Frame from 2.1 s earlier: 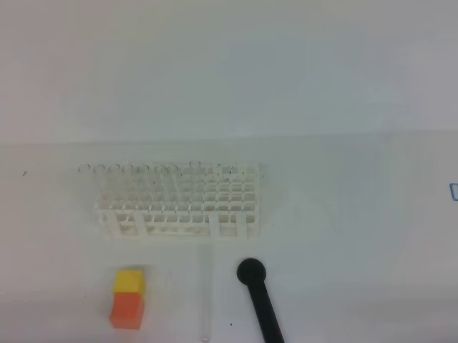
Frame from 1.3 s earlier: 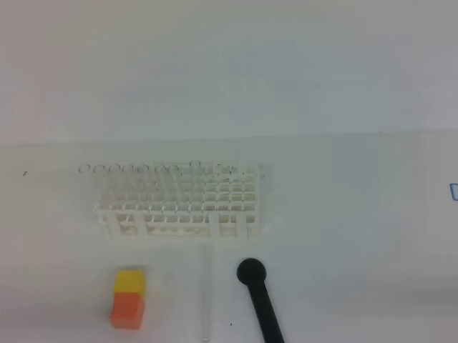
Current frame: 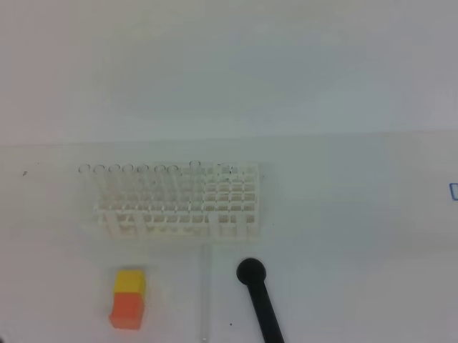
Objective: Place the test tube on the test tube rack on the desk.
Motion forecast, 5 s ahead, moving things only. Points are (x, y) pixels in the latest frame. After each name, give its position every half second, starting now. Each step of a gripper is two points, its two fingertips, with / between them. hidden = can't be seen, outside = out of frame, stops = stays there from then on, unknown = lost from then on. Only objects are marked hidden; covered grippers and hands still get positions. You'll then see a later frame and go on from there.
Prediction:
clear glass test tube: (206, 293) (206, 293) (206, 293) (206, 293) (206, 293) (205, 290) (193, 192) (124, 125) (88, 156) (103, 174) (113, 176)
left gripper: outside (66, 282)/(77, 284) (179, 287)/(196, 293) (185, 317)/(213, 323) (187, 329)/(217, 331) (189, 331)/(204, 333) (178, 237)/(195, 243) (131, 179)/(152, 188) (107, 209)/(130, 221) (118, 223)/(140, 236) (126, 225)/(147, 238)
right gripper: outside outside outside outside outside outside outside outside (429, 239)/(439, 204) (322, 221)/(341, 181) (144, 190)/(177, 143)

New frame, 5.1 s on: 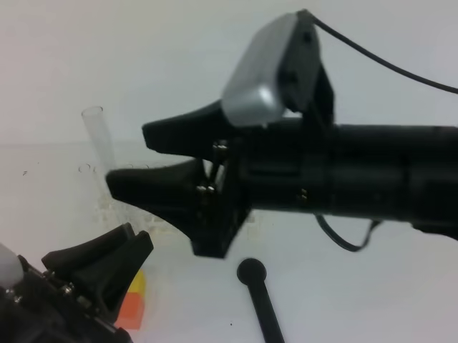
clear glass test tube: (114, 176) (113, 174) (112, 172) (126, 156) (159, 112) (193, 75) (211, 91) (223, 117) (218, 134) (207, 156) (196, 156)
left gripper: (127, 225)/(149, 239) (127, 224)/(148, 237) (127, 222)/(148, 236) (114, 228)/(139, 241) (57, 256)/(89, 262) outside outside outside outside outside outside
right gripper: (109, 184)/(145, 136) (86, 157)/(111, 125) (65, 133)/(80, 114) (78, 112)/(95, 94) (112, 57)/(131, 39) (153, 15)/(172, 1) (181, 35)/(200, 24) (204, 64)/(222, 54) (206, 79)/(222, 73) (195, 111)/(210, 105) (182, 112)/(196, 105)

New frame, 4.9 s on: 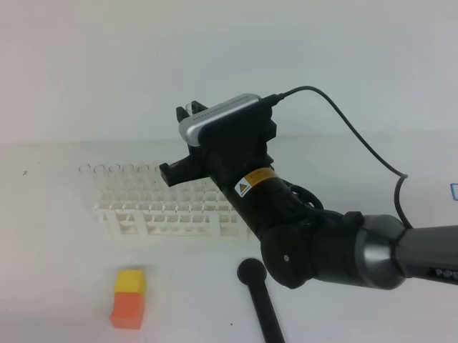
clear glass test tube: (195, 154) (199, 164) (200, 169) (200, 170) (198, 170) (195, 170) (193, 176) (200, 182) (203, 194) (204, 201) (203, 201)
right gripper: (180, 109)/(195, 103) (186, 121)/(201, 115) (188, 128)/(202, 122) (188, 129)/(202, 123) (186, 127)/(200, 121) (182, 127)/(197, 121) (179, 135)/(194, 129) (188, 143)/(204, 138) (193, 159)/(208, 154) (195, 167)/(210, 162) (194, 165)/(209, 160)

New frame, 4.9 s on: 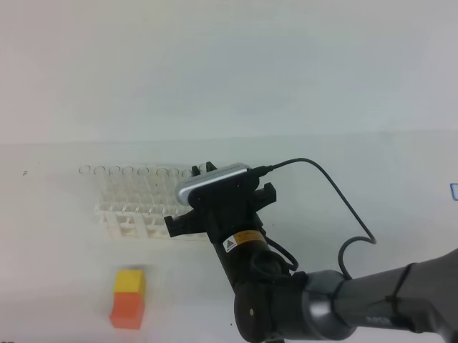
right gripper: (195, 168)/(209, 163) (193, 155)/(211, 149) (191, 143)/(212, 136) (205, 133)/(214, 130) (205, 165)/(213, 162) (208, 146)/(215, 144) (228, 91)/(235, 89) outside outside outside outside

